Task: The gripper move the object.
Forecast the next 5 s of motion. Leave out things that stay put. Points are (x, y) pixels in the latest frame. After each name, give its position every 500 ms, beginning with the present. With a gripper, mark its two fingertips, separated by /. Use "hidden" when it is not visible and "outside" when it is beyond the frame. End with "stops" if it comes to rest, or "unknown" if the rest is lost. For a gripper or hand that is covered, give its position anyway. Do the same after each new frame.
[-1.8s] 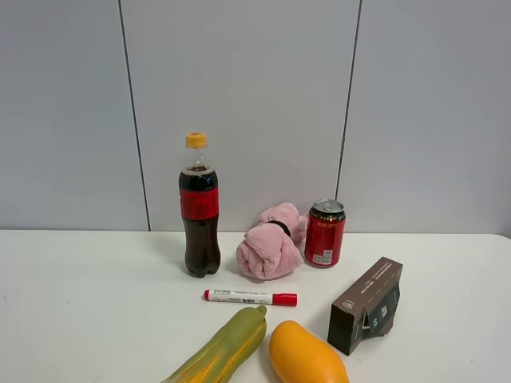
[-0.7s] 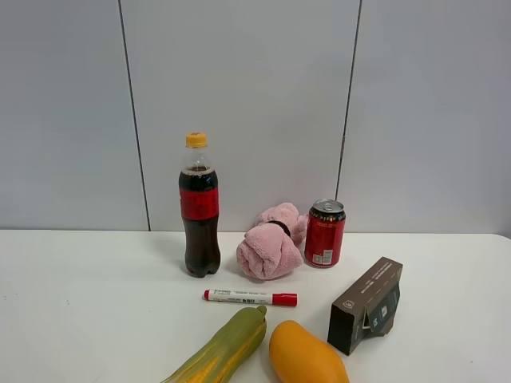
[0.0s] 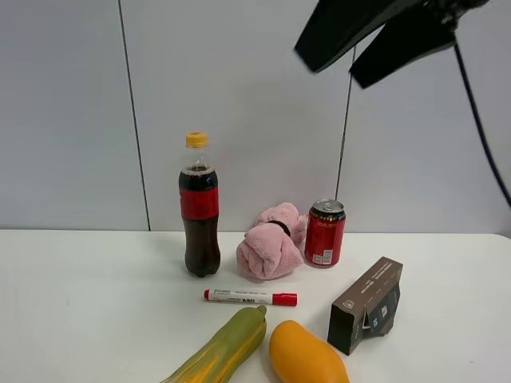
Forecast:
dark brown cardboard box: (366, 306) (366, 306) (366, 306) (366, 306) (366, 306) (366, 306) (367, 307) (370, 311) (374, 315) (371, 271) (260, 244)
black robot gripper: (306, 63)/(357, 81) (265, 221)/(350, 199) (350, 231)/(446, 227) (378, 231)/(466, 262) (390, 234)/(469, 289) (356, 251)/(426, 296) (349, 281)/(417, 315) (354, 292)/(406, 310) (358, 303)/(394, 306) (350, 260)/(384, 258) (239, 231)/(276, 229)

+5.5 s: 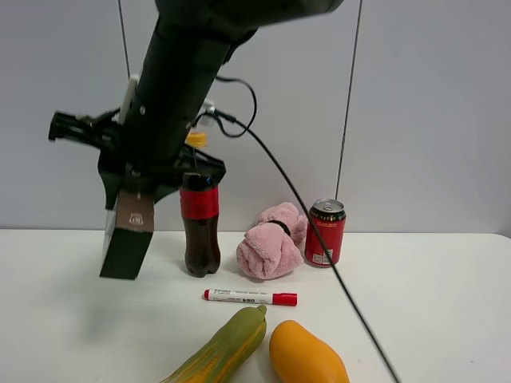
dark brown cardboard box: (129, 225) (145, 268) (161, 311) (143, 328) (132, 341) stops
black robot gripper: (109, 209)/(148, 207) (130, 252)/(166, 252) (150, 295)/(183, 297) (136, 314)/(168, 316) (124, 329)/(157, 333) (113, 332)/(156, 338) (104, 293)/(163, 292) (122, 207)/(191, 193) (169, 117)/(240, 99) outside outside

